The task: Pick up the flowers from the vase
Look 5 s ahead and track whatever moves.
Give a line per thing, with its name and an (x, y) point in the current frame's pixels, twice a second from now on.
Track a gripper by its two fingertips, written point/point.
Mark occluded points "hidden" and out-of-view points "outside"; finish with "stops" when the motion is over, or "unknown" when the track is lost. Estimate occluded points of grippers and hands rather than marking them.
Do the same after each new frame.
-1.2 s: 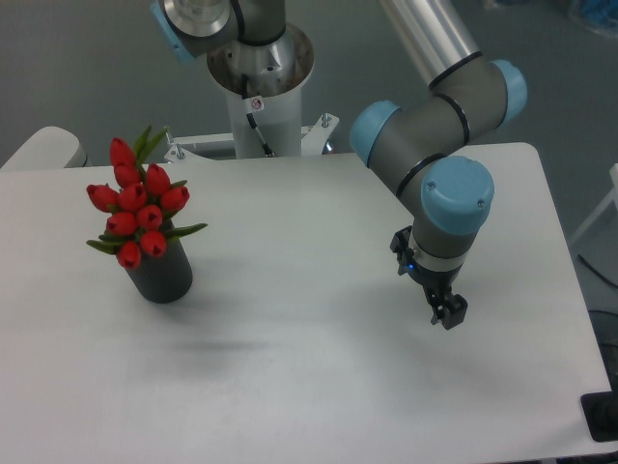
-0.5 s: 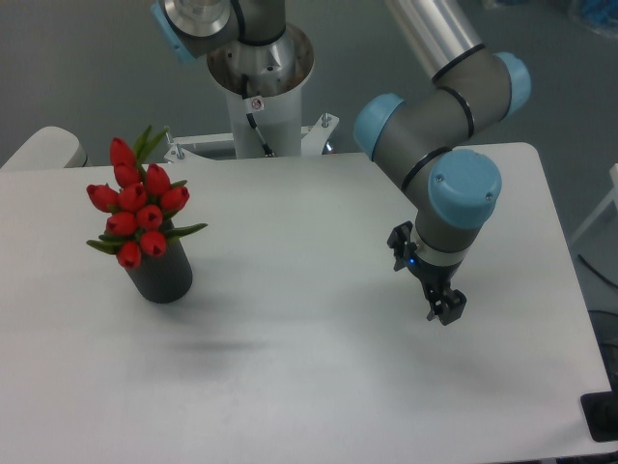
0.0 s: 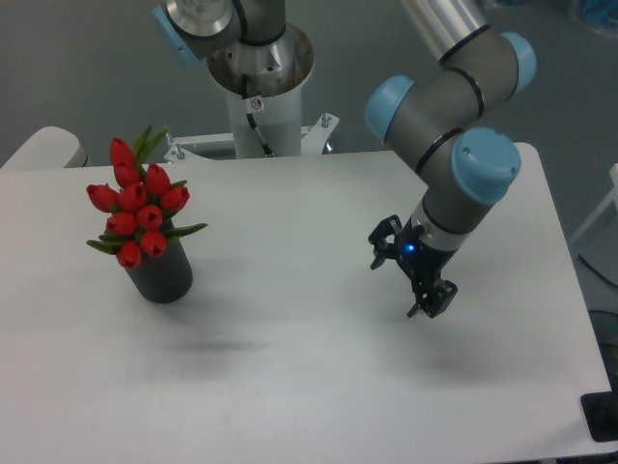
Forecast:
gripper: (412, 313)/(377, 269) (384, 286)/(348, 245) (331, 262)/(297, 221) (279, 245)/(245, 203) (207, 232)/(175, 185) (165, 224)/(137, 174) (150, 228)/(124, 176) (154, 237)/(128, 185) (143, 246)/(119, 193) (121, 225)/(120, 224) (130, 224)/(130, 224)

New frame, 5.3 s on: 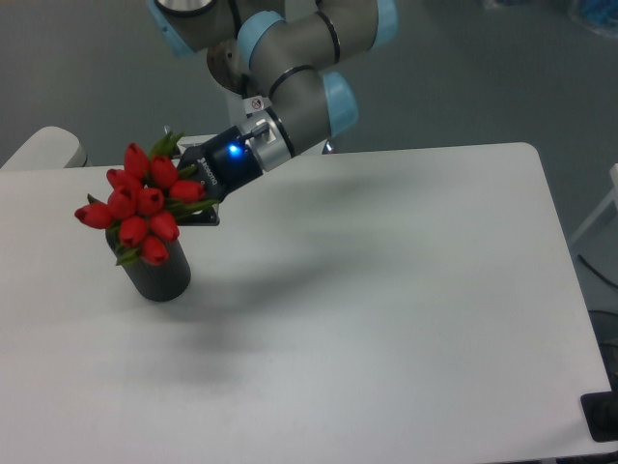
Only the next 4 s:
red tulip bouquet: (145, 206) (166, 194) (188, 182) (219, 174) (268, 186) (329, 238) (336, 252) (342, 266) (348, 277)
gripper: (135, 216)/(135, 216) (144, 204)/(144, 204) (158, 195)/(158, 194) (189, 188)/(188, 187) (234, 193)/(233, 192) (323, 262)/(323, 262) (362, 268)/(362, 268) (356, 263)/(356, 263) (360, 270)/(359, 270)

